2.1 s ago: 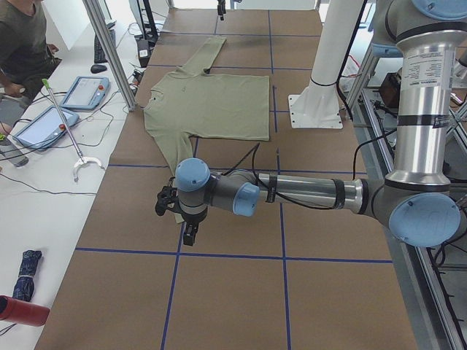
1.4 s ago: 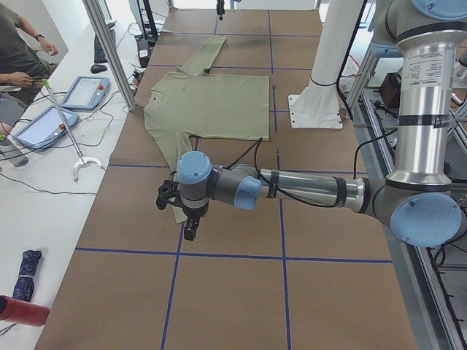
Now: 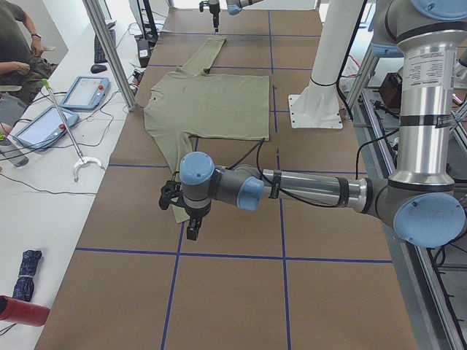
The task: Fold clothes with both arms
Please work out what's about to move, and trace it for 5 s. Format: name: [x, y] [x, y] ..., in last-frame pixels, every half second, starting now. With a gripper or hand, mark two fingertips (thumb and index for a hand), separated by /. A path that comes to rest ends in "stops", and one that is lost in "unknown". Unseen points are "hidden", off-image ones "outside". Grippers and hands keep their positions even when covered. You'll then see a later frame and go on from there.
hand on the left: [28, 66]/[28, 72] [38, 68]/[40, 73] [37, 79]/[38, 85] [35, 93]/[33, 100] [34, 97]/[32, 104] stops
hand on the right: [34, 53]/[39, 56] [41, 51]/[47, 54] [49, 52]/[54, 55] [57, 54]/[62, 57] stops
robot's left gripper: [195, 236]/[202, 212] [194, 233]/[201, 209] [193, 230]/[201, 207] [193, 229]/[201, 205] [193, 227]/[201, 204] [193, 227]/[201, 204] [194, 227]/[202, 203] [194, 226]/[202, 203] [194, 225]/[202, 202] [194, 222]/[202, 199] [194, 218]/[202, 195]
robot's right gripper: [218, 33]/[219, 26] [212, 34]/[214, 28] [209, 35]/[212, 29] [209, 37]/[213, 32] [211, 39]/[215, 34] [212, 39]/[214, 36] [212, 37]/[213, 37] [211, 38]/[211, 38] [205, 51]/[205, 51] [190, 69]/[190, 68] [182, 92]/[182, 92]

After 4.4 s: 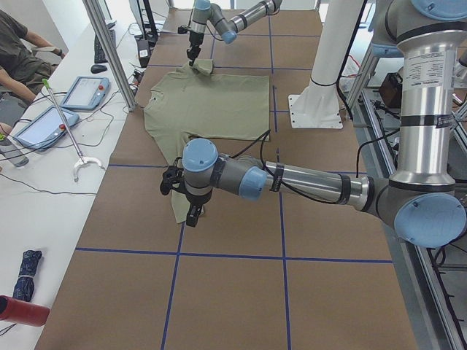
robot's left gripper: [194, 222]/[202, 199] [194, 219]/[202, 195] [194, 217]/[203, 194] [193, 217]/[202, 194] [193, 210]/[202, 187] [193, 207]/[200, 185] [178, 220]/[184, 200] [179, 220]/[183, 204] [179, 223]/[183, 208] [181, 224]/[185, 211] [182, 212]/[182, 212]
robot's right gripper: [192, 66]/[192, 66] [182, 90]/[182, 89] [182, 104]/[182, 103] [180, 109]/[181, 109] [176, 109]/[184, 105] [182, 91]/[191, 88] [197, 69]/[204, 67] [204, 64]/[211, 61] stops

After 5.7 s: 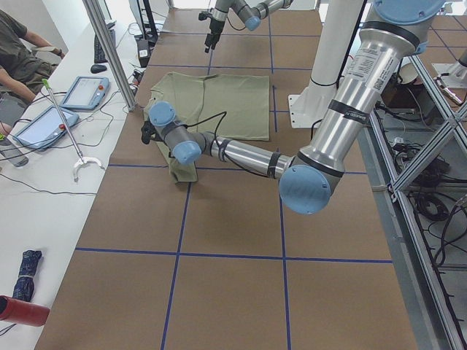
hand on the right: [60, 55]/[64, 58] [60, 55]/[64, 58] [61, 54]/[66, 56] [66, 50]/[70, 51] [71, 47]/[74, 46] outside outside outside outside outside outside
robot's left gripper: [178, 152]/[178, 151] [195, 91]/[195, 90] [193, 61]/[193, 61] [199, 61]/[199, 60] [203, 61]/[203, 54] [208, 57]/[206, 44] [205, 74]/[204, 60] [201, 91]/[202, 78] [203, 102]/[204, 89] stops
robot's right gripper: [207, 53]/[213, 50] [210, 39]/[214, 35] [212, 34]/[216, 29] [212, 33]/[216, 29] [212, 33]/[216, 29] [213, 35]/[217, 31] [224, 54]/[230, 51] [245, 74]/[252, 70] [259, 81]/[265, 77] [264, 76]/[271, 72] [265, 78]/[271, 74]

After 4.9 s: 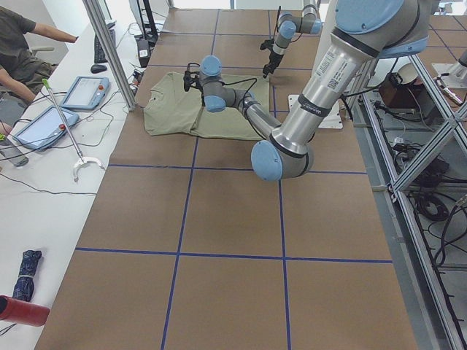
robot's left gripper: [204, 104]/[204, 90] [203, 104]/[204, 90] [203, 104]/[204, 90] [203, 104]/[204, 90] [204, 103]/[204, 89] [227, 107]/[224, 94] [258, 132]/[253, 121] [268, 141]/[263, 131] stops

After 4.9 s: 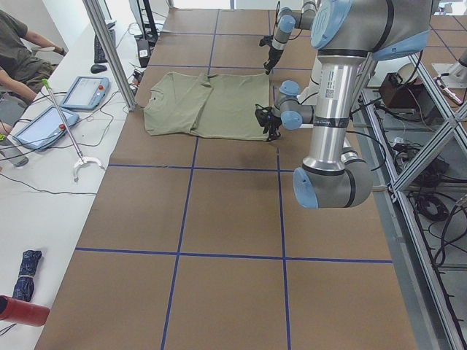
olive green long-sleeve shirt: [207, 106] [207, 105] [212, 105] [217, 105] [214, 105] [206, 106] [199, 107] [196, 108] stops
hand on the right: [63, 54]/[66, 55] [63, 54]/[66, 55] [63, 54]/[66, 55] [63, 54]/[66, 55] [63, 54]/[66, 55] [63, 54]/[66, 55] [63, 54]/[66, 55] [63, 54]/[66, 55] [54, 47]/[58, 48] [43, 37]/[48, 39] [24, 24]/[26, 23]
robot's left gripper: [268, 141]/[264, 134] [266, 137]/[266, 136] [279, 125]/[278, 124] [294, 116]/[294, 115] [276, 103]/[276, 102] [233, 102]/[233, 101] [196, 119]/[196, 118] [179, 134]/[179, 134] [176, 135]/[176, 135] [176, 135]/[176, 134] [173, 136]/[172, 128]
robot's right gripper: [267, 74]/[267, 74] [267, 74]/[267, 74] [269, 73]/[269, 73] [276, 67]/[276, 67] [267, 61]/[267, 61] [232, 63]/[232, 63] [199, 64]/[200, 64] [184, 70]/[185, 70] [180, 72]/[180, 72] [180, 73]/[180, 73] [176, 71]/[182, 66]

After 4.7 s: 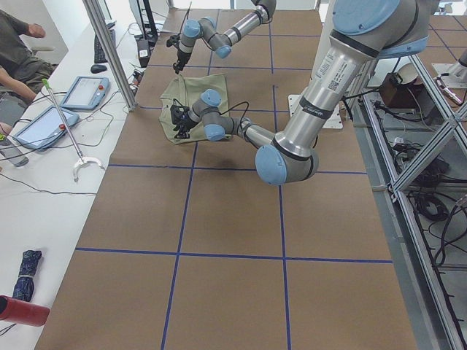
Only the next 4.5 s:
olive green long-sleeve shirt: [195, 109] [195, 109] [195, 109] [195, 109] [195, 109] [195, 109] [204, 104] [213, 99] [225, 96] [236, 94]
hand on the left: [36, 96]/[34, 103] [36, 96]/[34, 103] [36, 96]/[34, 103] [36, 96]/[34, 103] [36, 96]/[34, 103] [36, 96]/[34, 103] [44, 85]/[43, 90] [50, 75]/[52, 79] stops
hand on the right: [38, 33]/[43, 34] [13, 18]/[12, 14] [3, 11]/[0, 5] [2, 11]/[0, 4] [2, 14]/[0, 8] [3, 15]/[0, 9] [28, 41]/[29, 40] [52, 66]/[56, 69] stops
robot's left gripper: [176, 137]/[175, 132] [172, 133]/[171, 125] [172, 130]/[171, 122] [173, 130]/[172, 122] [173, 130]/[172, 122] [173, 130]/[172, 122] [173, 126]/[173, 118] [187, 118]/[187, 109] [205, 106]/[203, 94] [222, 113]/[218, 100]
robot's right gripper: [178, 74]/[181, 71] [184, 68]/[190, 64] [209, 71]/[217, 68] [219, 75]/[226, 71] [220, 77]/[226, 73] [222, 76]/[223, 76] [227, 72]/[227, 71] [257, 68]/[257, 68] [287, 71]/[287, 71] [282, 70]/[286, 67]

